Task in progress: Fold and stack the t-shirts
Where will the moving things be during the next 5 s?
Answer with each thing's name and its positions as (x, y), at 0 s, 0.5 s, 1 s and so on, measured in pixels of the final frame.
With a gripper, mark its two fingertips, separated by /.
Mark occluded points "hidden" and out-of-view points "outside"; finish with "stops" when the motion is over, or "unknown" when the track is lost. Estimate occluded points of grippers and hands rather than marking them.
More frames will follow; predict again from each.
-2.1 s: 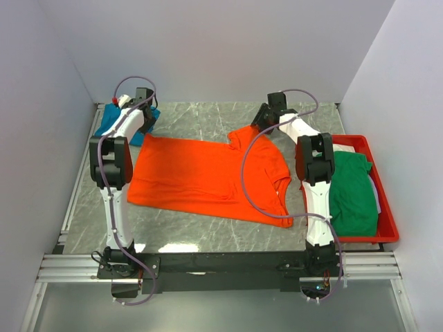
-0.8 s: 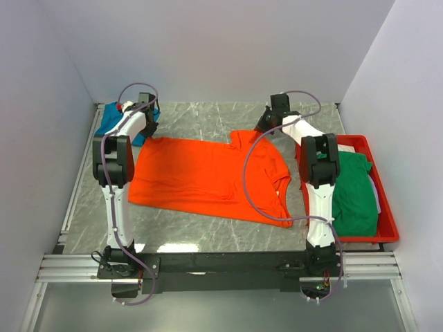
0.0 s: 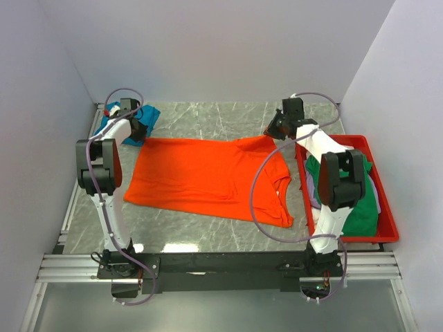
orange t-shirt: (211, 179) (211, 182) (209, 186) (208, 189) (208, 190) (208, 191) (208, 191) (208, 192) (208, 193) (206, 191) (206, 190)
robot's left gripper: (144, 137)/(144, 137) (140, 137)/(140, 137) (139, 148)/(139, 148) (137, 154)/(137, 154) (134, 162)/(134, 162) (135, 170)/(135, 170) (131, 173)/(136, 163) (161, 157)/(163, 154) (158, 176)/(159, 175) (144, 184)/(144, 184) (143, 178)/(148, 172)
robot's right gripper: (265, 133)/(265, 133) (272, 147)/(272, 147) (273, 164)/(273, 164) (272, 175)/(272, 175) (274, 181)/(274, 181) (273, 187)/(273, 187) (268, 189)/(276, 192) (257, 184)/(266, 187) (254, 188)/(263, 191) (248, 182)/(257, 185) (241, 173)/(250, 175)

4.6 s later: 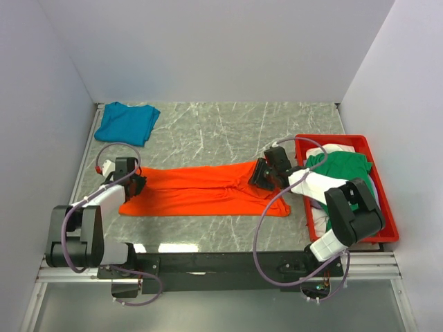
robot's left gripper: (142, 184)/(143, 183) (148, 173)/(153, 167) (163, 170)/(169, 165) (181, 169)/(187, 165) (199, 173)/(206, 170) (221, 177)/(228, 177) (230, 190)/(239, 192) (235, 190)/(244, 193) (236, 193)/(239, 195) (236, 193)/(236, 193) (233, 196)/(233, 196)
robot's right gripper: (249, 182)/(257, 185) (239, 170)/(249, 172) (239, 177)/(241, 178) (240, 182)/(240, 182) (233, 195)/(239, 196) (250, 181)/(257, 183) (269, 183)/(276, 186) (267, 182)/(274, 185) (266, 182)/(273, 184) stops

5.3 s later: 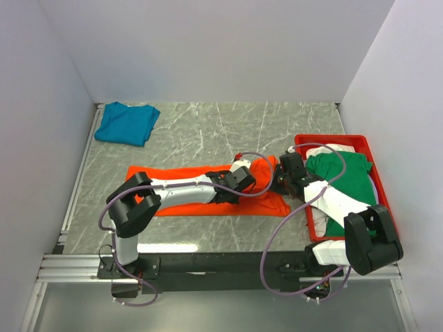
orange t-shirt: (206, 190) (206, 190) (206, 190) (206, 190) (206, 190) (206, 190) (206, 189) (206, 188) (207, 187) (218, 193) (224, 190)
robot's left gripper: (231, 196)/(231, 196) (229, 195)/(229, 195) (226, 198)/(227, 198) (229, 190)/(231, 191) (233, 204)/(233, 204) (229, 202)/(230, 202) (197, 192)/(199, 191) (188, 199)/(188, 199) (205, 200)/(205, 200) (237, 198)/(237, 198) (243, 191)/(244, 191)
robot's right gripper: (267, 187)/(268, 188) (267, 190)/(267, 190) (264, 205)/(264, 205) (266, 201)/(270, 203) (259, 202)/(262, 203) (262, 209)/(265, 210) (256, 193)/(261, 195) (248, 179)/(253, 180) (242, 155)/(247, 156) (238, 142)/(243, 143) (243, 138)/(252, 139)

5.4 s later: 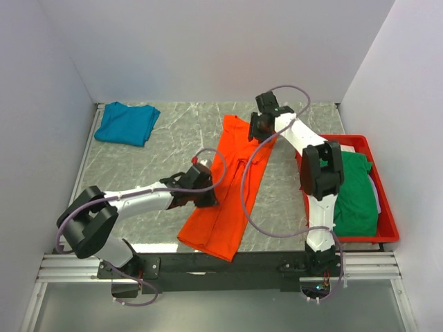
orange t-shirt: (230, 188) (233, 181) (238, 173) stops
robot's left gripper: (219, 204)/(219, 204) (216, 222)/(216, 222) (237, 210)/(237, 210) (228, 196)/(232, 196) (218, 162)/(219, 161) (217, 168)/(218, 168) (217, 167)/(217, 167) (216, 167)/(216, 167) (215, 166)/(215, 166) (212, 164)/(212, 164) (207, 158)/(211, 157)
robot's right gripper: (249, 141)/(258, 143) (249, 155)/(251, 156) (244, 138)/(246, 139) (241, 136)/(251, 137) (239, 153)/(250, 155) (216, 212)/(226, 209) (205, 226)/(215, 222) (212, 228)/(215, 227) (214, 227)/(214, 227) (211, 232)/(213, 231) (224, 215)/(229, 214)

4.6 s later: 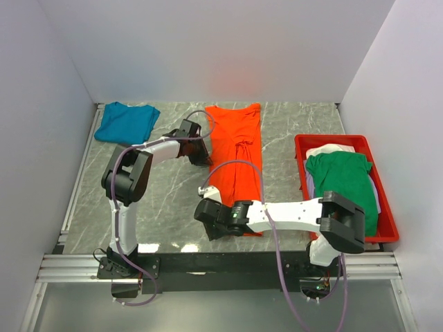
robot's left gripper: (210, 164)/(212, 163) (207, 156)/(211, 154) (215, 179)/(217, 178) (220, 183)/(222, 182) (220, 184)/(222, 183) (219, 187)/(220, 186) (215, 185)/(218, 184) (202, 217)/(209, 215) (202, 228)/(209, 226) (207, 232)/(210, 232) (208, 234)/(208, 234)
robot's right gripper: (209, 233)/(214, 230) (232, 216)/(237, 215) (227, 224)/(232, 224) (228, 225)/(234, 225) (232, 229)/(232, 229) (234, 232)/(234, 232) (238, 224)/(246, 224) (259, 231)/(269, 234) (257, 230)/(265, 234) (255, 232)/(262, 235) (257, 234)/(257, 234)

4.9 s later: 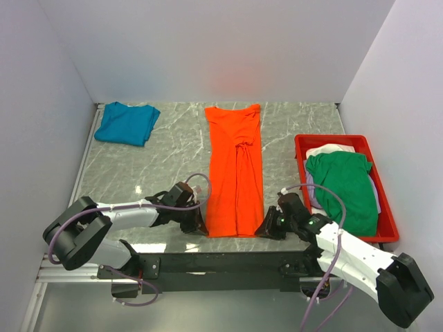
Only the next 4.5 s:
orange t-shirt: (235, 172) (235, 169) (235, 166) (235, 161) (235, 155) stops
robot's left gripper: (208, 234)/(208, 234) (203, 238)/(203, 238) (208, 219)/(208, 219) (216, 175)/(216, 175) (215, 154)/(215, 154) (213, 148)/(216, 147) (211, 148)/(214, 147) (223, 181)/(223, 181) (222, 182)/(222, 182) (224, 152)/(224, 152)
robot's right gripper: (256, 233)/(258, 234) (253, 243)/(253, 243) (256, 219)/(256, 219) (255, 187)/(255, 187) (255, 163)/(255, 163) (254, 154)/(257, 156) (249, 151)/(257, 154) (246, 159)/(253, 160) (249, 152)/(256, 154) (251, 141)/(258, 144)

